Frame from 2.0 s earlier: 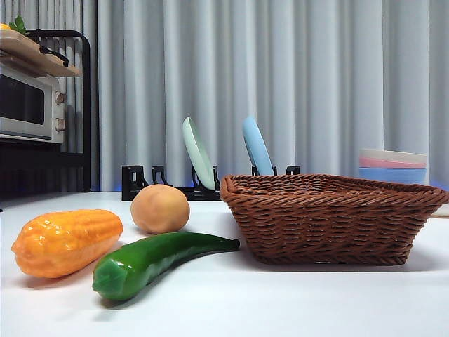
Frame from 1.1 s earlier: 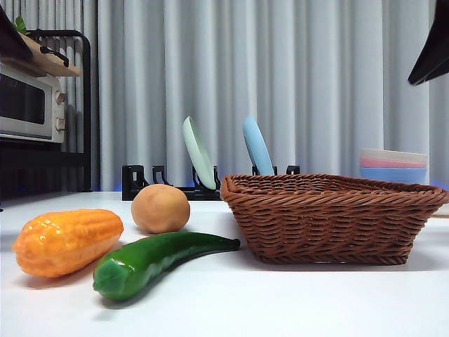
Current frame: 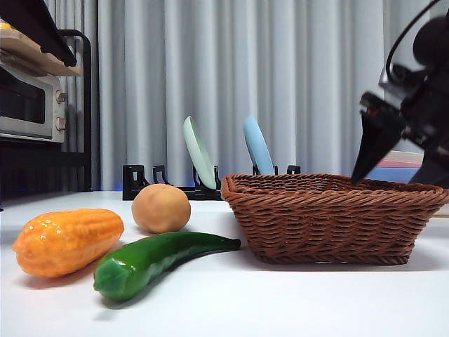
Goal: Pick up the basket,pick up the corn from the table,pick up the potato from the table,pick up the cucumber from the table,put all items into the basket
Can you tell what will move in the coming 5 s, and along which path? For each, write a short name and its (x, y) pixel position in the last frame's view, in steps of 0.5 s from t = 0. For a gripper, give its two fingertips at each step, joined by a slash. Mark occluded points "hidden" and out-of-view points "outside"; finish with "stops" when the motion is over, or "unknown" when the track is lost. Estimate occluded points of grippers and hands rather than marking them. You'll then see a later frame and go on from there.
brown wicker basket: (333, 218) (337, 192) (333, 89) (336, 79) (332, 112) (253, 121) (236, 121) (275, 124) (288, 120) stops
tan potato: (161, 209) (161, 209) (161, 209) (160, 169) (159, 64) (201, 67) (215, 101) (257, 106) (272, 104) (274, 103) (272, 107)
orange corn cob: (67, 242) (67, 242) (67, 242) (67, 242) (67, 242) (67, 242) (67, 242) (67, 242) (67, 242) (68, 207) (84, 103)
left gripper: (76, 65)/(37, 98) (102, 72)/(58, 113) (174, 156)/(118, 183) (196, 151)/(139, 164) (190, 55)/(132, 66) (232, 64)/(177, 75) (252, 81)/(188, 91) outside (133, 147)/(51, 156) (130, 196)/(51, 195) (139, 104)/(76, 98)
right gripper: (353, 183)/(402, 194) (363, 162)/(375, 162) (360, 64)/(372, 65) (364, 54)/(375, 56) (356, 88)/(367, 89) (290, 93)/(302, 95) (277, 93)/(289, 96) (310, 99)/(321, 101) (321, 97)/(332, 99) stops

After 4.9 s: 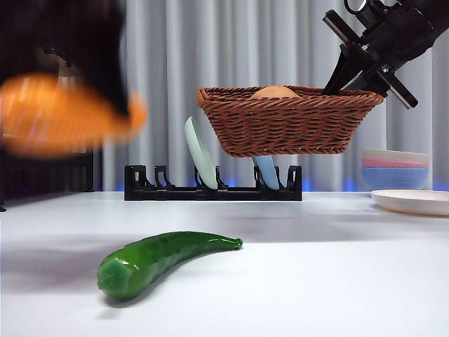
brown wicker basket: (288, 120) (265, 123) (265, 125) (276, 123) (295, 120) (298, 119) (298, 119) (298, 119) (260, 116) (262, 119) (252, 182)
tan potato: (275, 107) (252, 106) (250, 108) (263, 108) (283, 106) (286, 105) (286, 105) (286, 105) (250, 99) (251, 102) (241, 167)
orange corn cob: (69, 117) (193, 11) (220, 107) (223, 109) (244, 106) (247, 106) (247, 106) (247, 106) hidden hidden (204, 171)
green cucumber: (159, 259) (159, 259) (159, 259) (159, 259) (159, 259) (159, 259) (148, 261) (123, 30) (218, 8) (230, 81) (227, 143)
left gripper: (126, 118)/(63, 111) (225, 6)/(169, 10) (250, 93)/(210, 97) outside (194, 138)/(114, 137) (206, 224)/(125, 219) (181, 269)/(131, 260) (158, 44)/(123, 32) (237, 2)/(203, 2) (282, 34)/(234, 65) outside
right gripper: (321, 97)/(332, 99) (299, 95)/(310, 98) (300, 96)/(311, 98) (307, 97)/(318, 99) (327, 95)/(338, 98) (330, 95)/(341, 98) (330, 95)/(341, 98) (330, 95)/(341, 98) (295, 91)/(307, 93) (297, 93)/(309, 95) (292, 150)/(308, 153)

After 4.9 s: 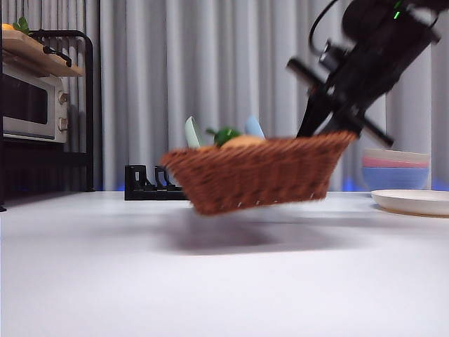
brown wicker basket: (257, 173) (233, 216) stops
tan potato: (246, 158) (224, 201) stops
orange corn cob: (208, 164) (188, 200) stops
right gripper: (295, 142)/(307, 144) (283, 179)/(315, 184) (323, 52)/(358, 69) (381, 28)/(385, 31) (403, 12)/(405, 18) outside outside outside outside outside outside

